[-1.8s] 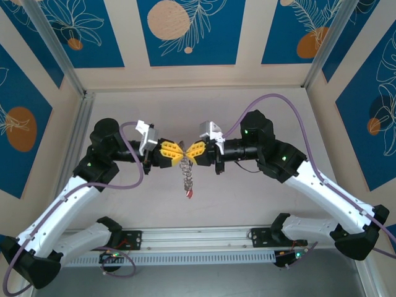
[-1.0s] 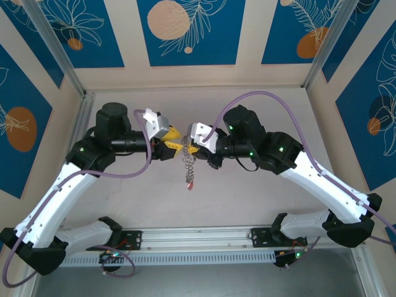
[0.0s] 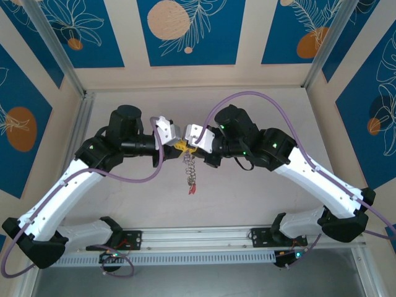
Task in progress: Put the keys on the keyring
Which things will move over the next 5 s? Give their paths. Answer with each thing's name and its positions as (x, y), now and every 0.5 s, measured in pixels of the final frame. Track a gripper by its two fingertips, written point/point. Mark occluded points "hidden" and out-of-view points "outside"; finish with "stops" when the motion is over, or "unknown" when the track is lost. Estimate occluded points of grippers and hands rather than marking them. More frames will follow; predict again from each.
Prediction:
metal keyring disc with red tags: (190, 163) (190, 162) (192, 161) (192, 161) (193, 161) (194, 160) (195, 157) (197, 158) (200, 157) (201, 153) (199, 149)
key with black tag: (192, 152) (193, 153) (196, 152) (196, 152) (196, 153) (198, 152) (199, 148) (200, 149) (205, 147) (207, 144) (205, 142)
robot's left gripper: (188, 148)/(188, 148) (189, 147)/(189, 148) (190, 146)/(190, 146) (189, 146)/(189, 146) (190, 146)/(190, 146) (191, 141)/(192, 147) (189, 139)/(191, 149) (194, 144)/(194, 144) (198, 142)/(198, 142) (199, 135)/(199, 135) (201, 133)/(201, 133)
robot's right gripper: (191, 149)/(191, 149) (191, 152)/(192, 148) (193, 152)/(194, 148) (192, 152)/(193, 147) (193, 151)/(194, 150) (197, 149)/(197, 149) (198, 146)/(198, 146) (198, 148)/(198, 148) (203, 146)/(204, 144) (205, 144)/(206, 140) (204, 140)/(204, 139)

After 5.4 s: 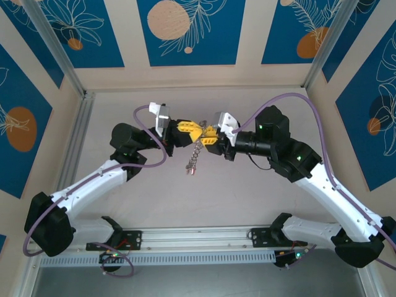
metal keyring disc with red tags: (198, 146) (203, 149) (201, 150) (200, 151) (199, 150) (198, 150) (198, 150) (198, 150) (194, 154) stops
key with black tag: (204, 140) (206, 143) (206, 143) (203, 141) (202, 143) (201, 144) (200, 145) (199, 145) (197, 148) (195, 151) (195, 151)
robot's left gripper: (201, 130)/(201, 130) (201, 130)/(201, 130) (201, 131)/(201, 131) (200, 132)/(200, 133) (200, 133)/(200, 133) (198, 131)/(198, 132) (197, 131)/(197, 131) (192, 127)/(192, 140) (189, 137)/(190, 148) (191, 136)/(192, 144) (193, 140)/(193, 140)
robot's right gripper: (200, 140)/(202, 135) (206, 145)/(209, 135) (206, 138)/(208, 130) (205, 138)/(207, 130) (202, 137)/(203, 132) (200, 138)/(201, 134) (200, 135)/(200, 135) (203, 134)/(203, 134) (197, 139)/(197, 139) (196, 144)/(196, 144) (196, 143)/(196, 143)

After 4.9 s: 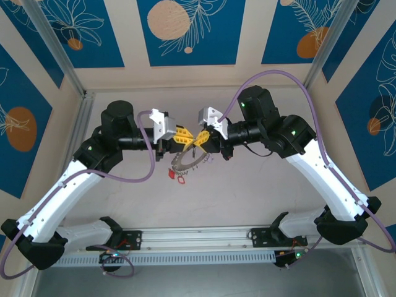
metal keyring disc with red tags: (191, 156) (194, 153) (196, 152) (198, 151) (200, 149) (200, 150) (200, 152) (198, 155) (201, 157) (203, 157) (201, 153)
key with black tag: (194, 151) (197, 150) (199, 149) (201, 147) (203, 146) (206, 143) (203, 147) (202, 148) (205, 151) (207, 152) (207, 148)
robot's left gripper: (193, 138)/(193, 141) (196, 140)/(196, 140) (198, 135)/(198, 136) (198, 132)/(198, 132) (198, 129)/(198, 135) (192, 124)/(194, 134) (198, 133)/(198, 139) (199, 140)/(199, 140) (201, 145)/(201, 145) (203, 142)/(203, 142) (201, 135)/(201, 135)
robot's right gripper: (196, 144)/(196, 144) (199, 143)/(199, 143) (200, 144)/(200, 140) (201, 143)/(201, 139) (204, 136)/(204, 136) (206, 135)/(206, 135) (203, 139)/(203, 139) (201, 140)/(201, 140) (202, 149)/(203, 144) (204, 147)/(204, 142) (210, 158)/(210, 147)

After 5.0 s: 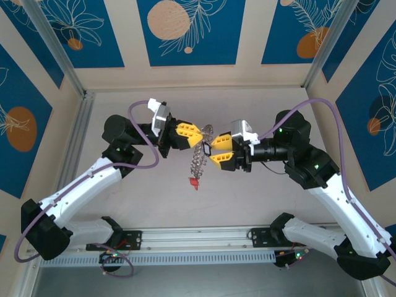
metal keyring disc with red tags: (201, 153) (201, 152) (200, 152) (198, 153) (196, 151) (194, 145) (192, 140) (207, 148) (211, 156) stops
key with black tag: (207, 148) (206, 145) (207, 142) (206, 137) (205, 133) (201, 132) (197, 131) (217, 157) (221, 171) (220, 173) (222, 175)
robot's left gripper: (201, 135)/(201, 135) (200, 134)/(200, 134) (200, 134)/(200, 134) (197, 134)/(197, 134) (195, 135)/(197, 143) (161, 129)/(178, 143) (154, 129)/(172, 140) (154, 130)/(173, 141) (156, 128)/(174, 140) (156, 131)/(174, 142) (156, 135)/(174, 143)
robot's right gripper: (210, 157)/(210, 147) (206, 156)/(207, 142) (203, 146)/(203, 145) (210, 138)/(210, 138) (202, 135)/(202, 135) (191, 136)/(191, 136) (195, 129)/(195, 129) (217, 155)/(217, 155) (218, 169)/(219, 169) (220, 167)/(221, 167) (225, 151)/(241, 148)

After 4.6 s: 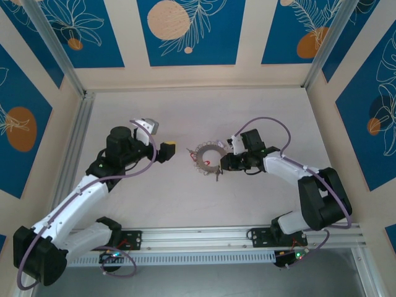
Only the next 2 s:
robot's left gripper: (157, 131)/(175, 142) (153, 134)/(172, 142) (119, 143)/(143, 144) (110, 146)/(132, 146) (113, 141)/(135, 140)
robot's right gripper: (221, 165)/(223, 165) (231, 144)/(250, 141) (265, 138)/(286, 142) (250, 139)/(269, 140) (250, 138)/(269, 137)

